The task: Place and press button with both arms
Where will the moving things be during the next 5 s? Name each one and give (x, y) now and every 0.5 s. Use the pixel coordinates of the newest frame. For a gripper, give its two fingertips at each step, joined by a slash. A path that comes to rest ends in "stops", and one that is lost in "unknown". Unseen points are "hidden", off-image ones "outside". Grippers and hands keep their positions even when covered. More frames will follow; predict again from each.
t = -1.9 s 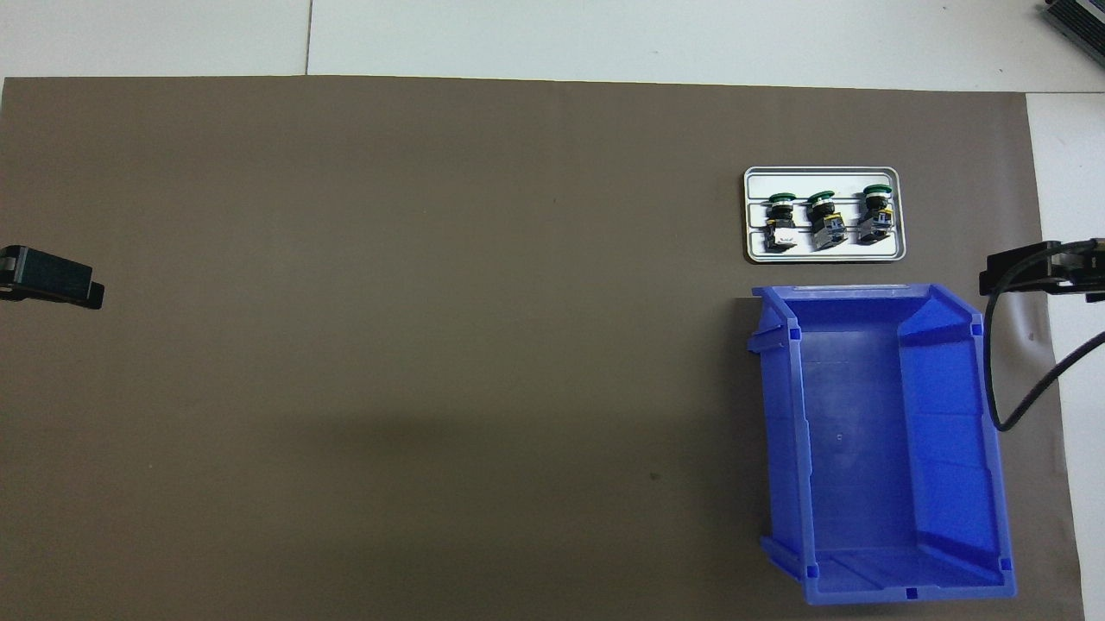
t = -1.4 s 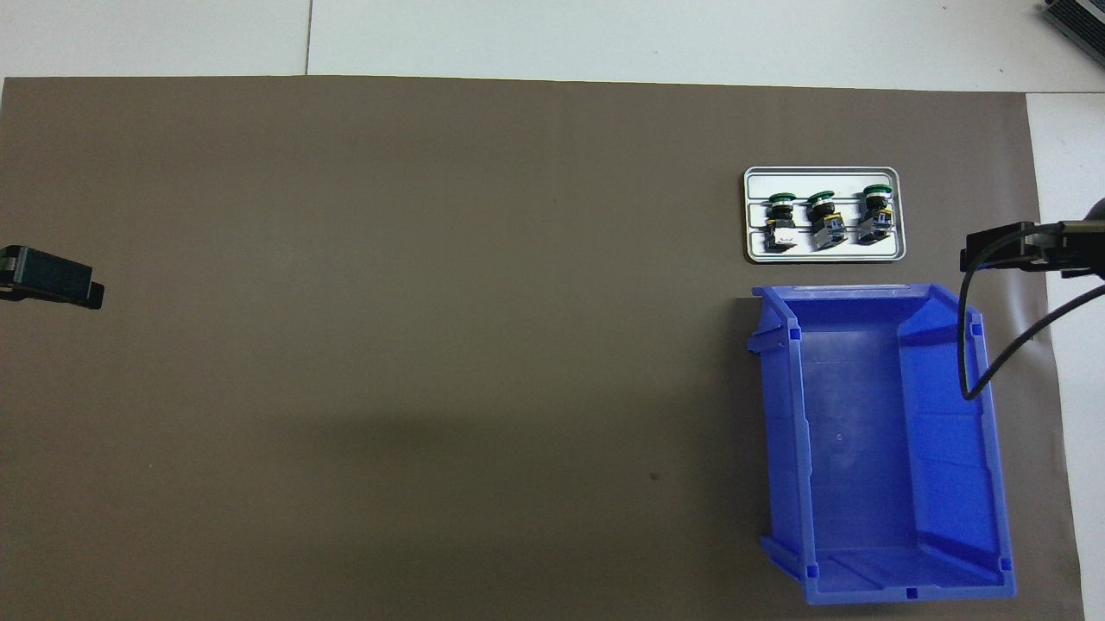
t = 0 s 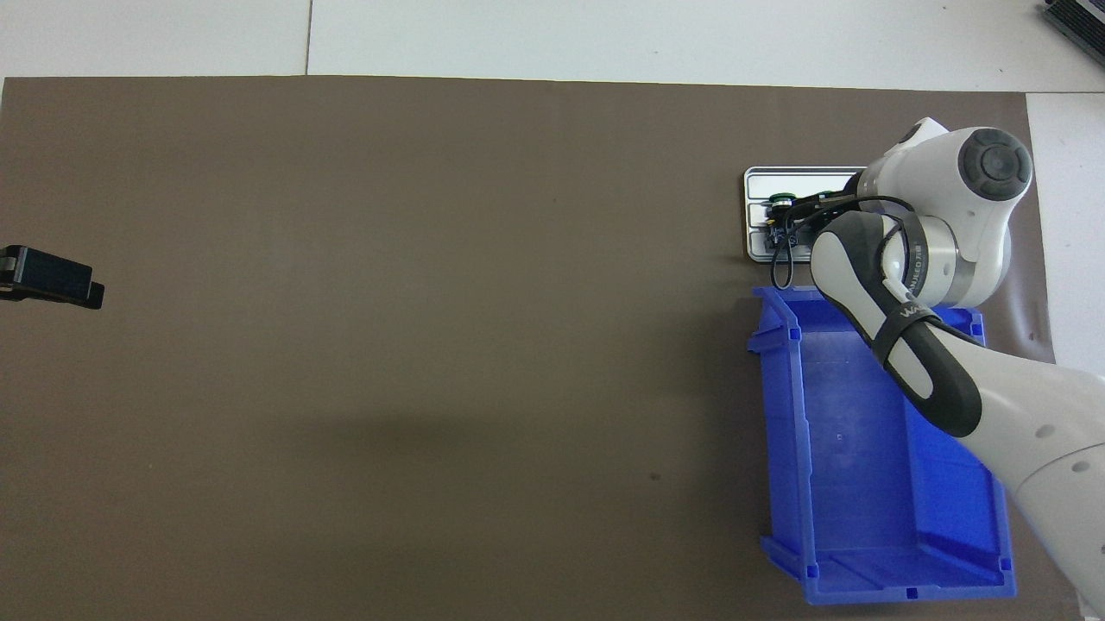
green push button: (825, 219) (825, 219) (825, 219) (825, 219) hidden hidden hidden hidden (511, 333) (511, 341) hidden
robot's left gripper: (96, 298)/outside (96, 298)/outside (96, 298)/outside (96, 298)/outside (96, 298)/outside (96, 298)/outside (96, 298)/outside (96, 298)/outside (97, 298)/outside (107, 300)/(7, 296) (142, 290)/(51, 264)
robot's right gripper: (858, 207)/(801, 213) (852, 213)/(796, 220) (833, 218)/(807, 222) (841, 203)/(821, 203) (809, 167)/(789, 156) (674, 193)/(662, 173) (571, 269)/(567, 246) (515, 332)/(514, 311) (513, 344)/(513, 324) (515, 358)/(513, 312) (592, 290)/(574, 219)

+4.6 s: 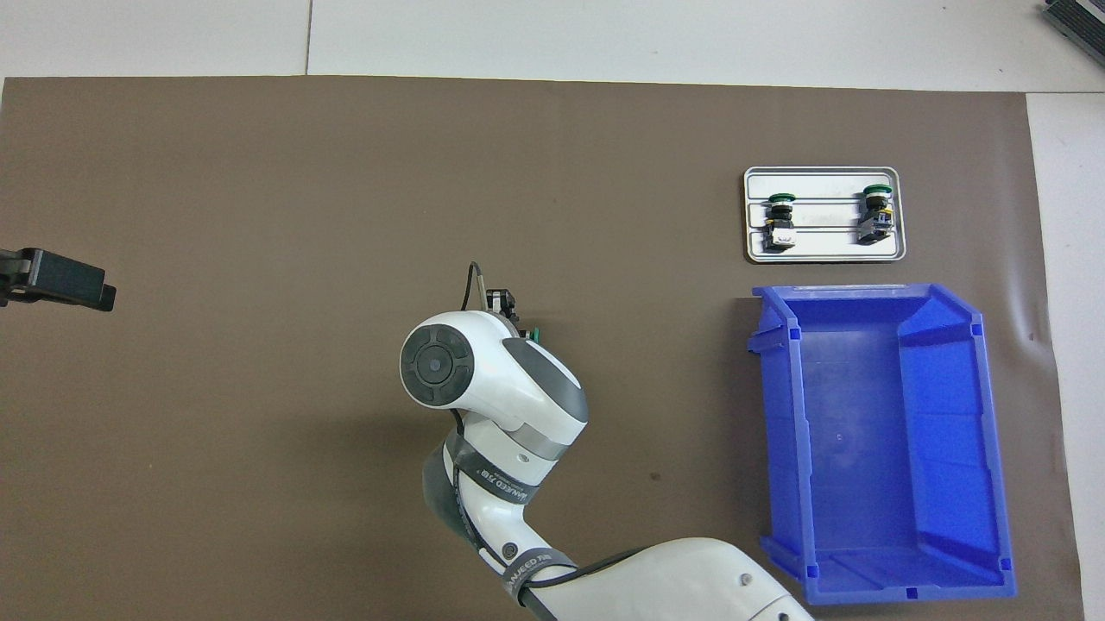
robot's left gripper: (106, 298)/(6, 294) (158, 291)/(70, 259) (266, 317)/(217, 261) (387, 335)/(359, 271) (469, 337)/(447, 273) (523, 351)/(505, 292) (539, 352)/(521, 296) (537, 360)/(519, 305) (537, 359)/(520, 311) (529, 342)/(522, 323) (509, 309)/(499, 289)
robot's right gripper: (515, 356)/(510, 305) (614, 282)/(592, 212) (786, 236)/(742, 172) (984, 237)/(909, 193) outside/(1016, 271) (1099, 299)/(1000, 289) outside/(1006, 289) (1097, 309)/(998, 299) (1081, 306)/(983, 301) stops

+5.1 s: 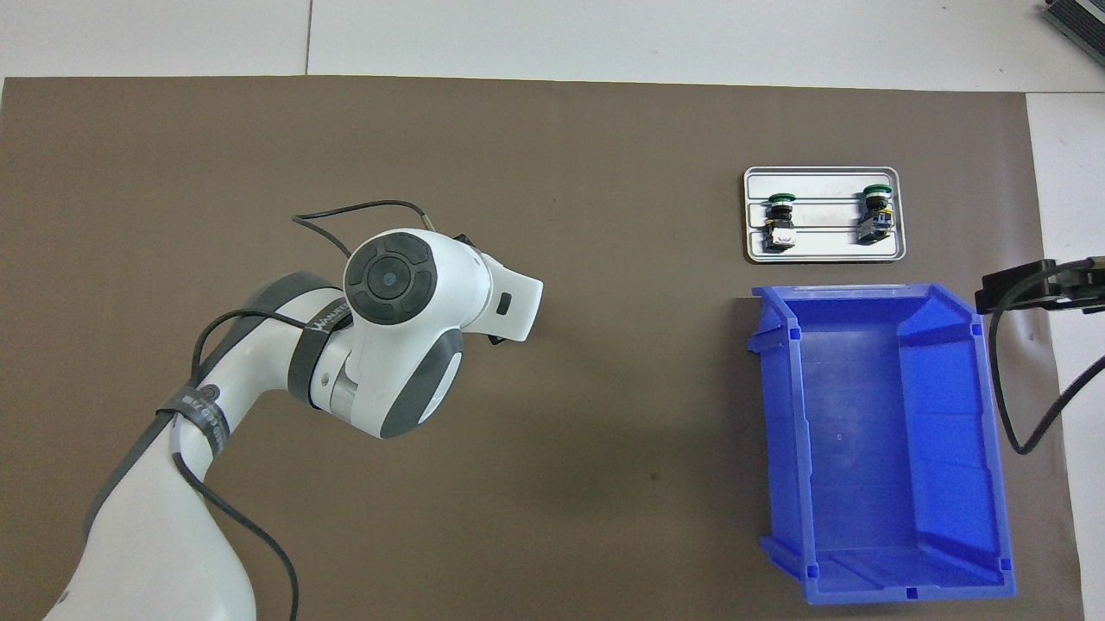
green push button: hidden (435, 273) (432, 265) (485, 280) (535, 291) (519, 270) (504, 259) (509, 264) (519, 271) (528, 277) (528, 276)
robot's left gripper: (497, 300)/(486, 280) (461, 291)/(449, 274) (445, 276)/(432, 260) (496, 284)/(481, 269) (543, 300)/(529, 286) (537, 283)/(522, 267) (512, 267)/(497, 251) (514, 268)/(500, 251) (536, 283)/(524, 265) (538, 287)/(526, 268) (540, 305)/(516, 264)

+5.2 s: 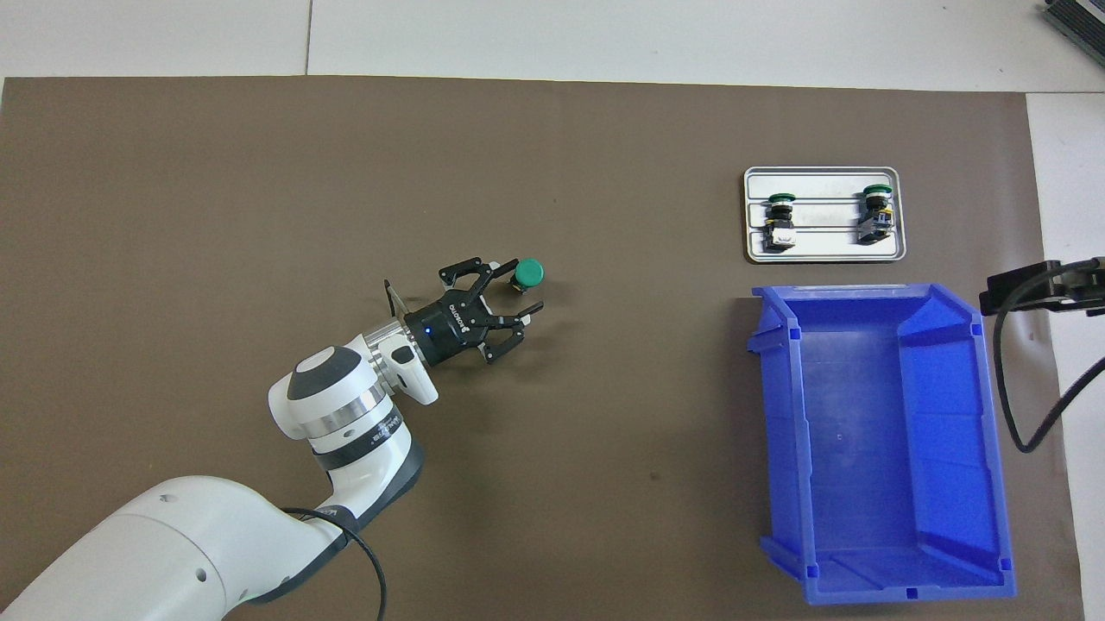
robot's left gripper: (539, 308)/(512, 264) (530, 312)/(504, 268) (505, 316)/(480, 268) (479, 313)/(456, 262) (446, 294)/(422, 247) (435, 261)/(412, 238) (469, 266)/(468, 266) (516, 288)/(516, 288) (520, 268)/(520, 268) stops

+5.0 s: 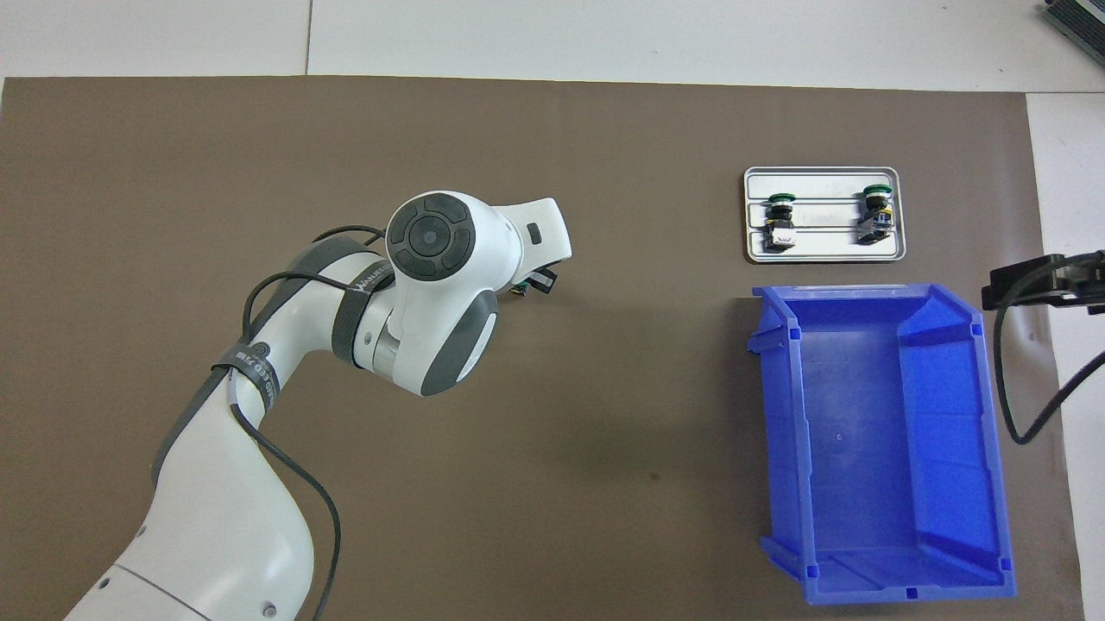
green push button: (516, 276) (516, 276) (516, 276) (516, 276) hidden hidden hidden hidden hidden (742, 190) (865, 247)
robot's left gripper: (523, 267)/(523, 267) (450, 255)/(446, 253) (331, 272)/(271, 259) (245, 272)/(166, 262) (168, 273)/(76, 263) (165, 290)/(73, 281) (162, 302)/(71, 293) stops
robot's right gripper: (1087, 304)/(989, 300) (1086, 301)/(989, 297) (956, 267)/(865, 262) (691, 256)/(617, 243) (559, 269)/(498, 247) (551, 266)/(493, 245) (553, 279)/(498, 260) (539, 274)/(511, 264) (551, 251)/(529, 244) (690, 189)/(664, 184) (880, 231)/(851, 231)

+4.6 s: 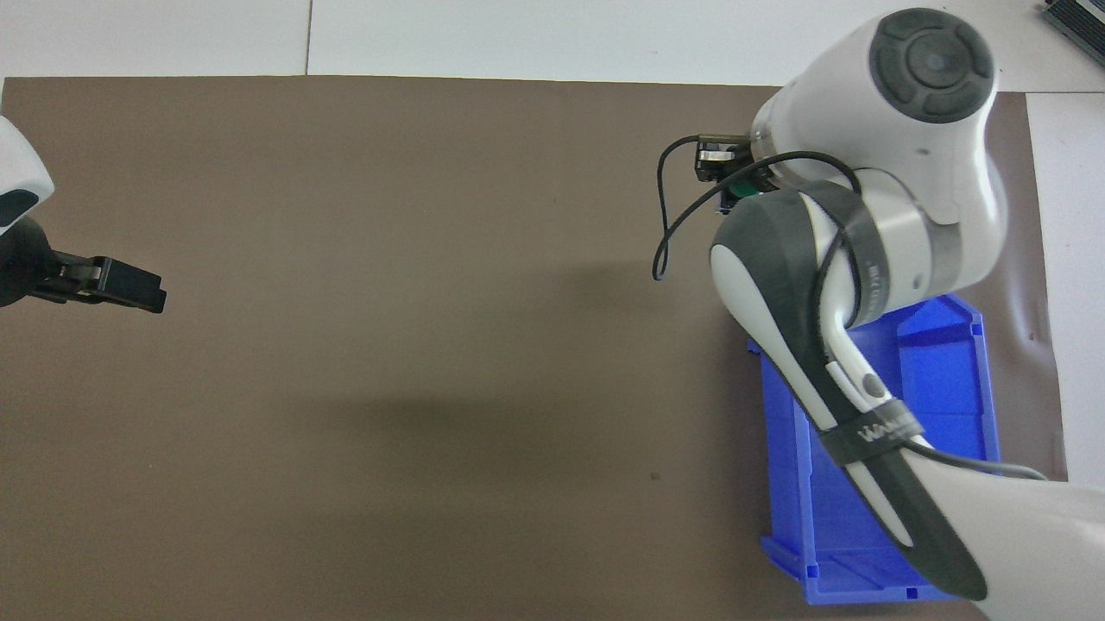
green push button: (742, 190) (898, 262) hidden hidden hidden (848, 364) stops
robot's right gripper: (747, 185)/(719, 182) (891, 262)/(863, 262) (864, 336)/(841, 336) (857, 351)/(835, 351) (853, 355)/(827, 355) (885, 335)/(822, 332) (957, 295)/(881, 291) (1102, 298)/(1003, 290) (1103, 308)/(1006, 299) (1095, 309)/(998, 301) (1085, 319)/(988, 316)

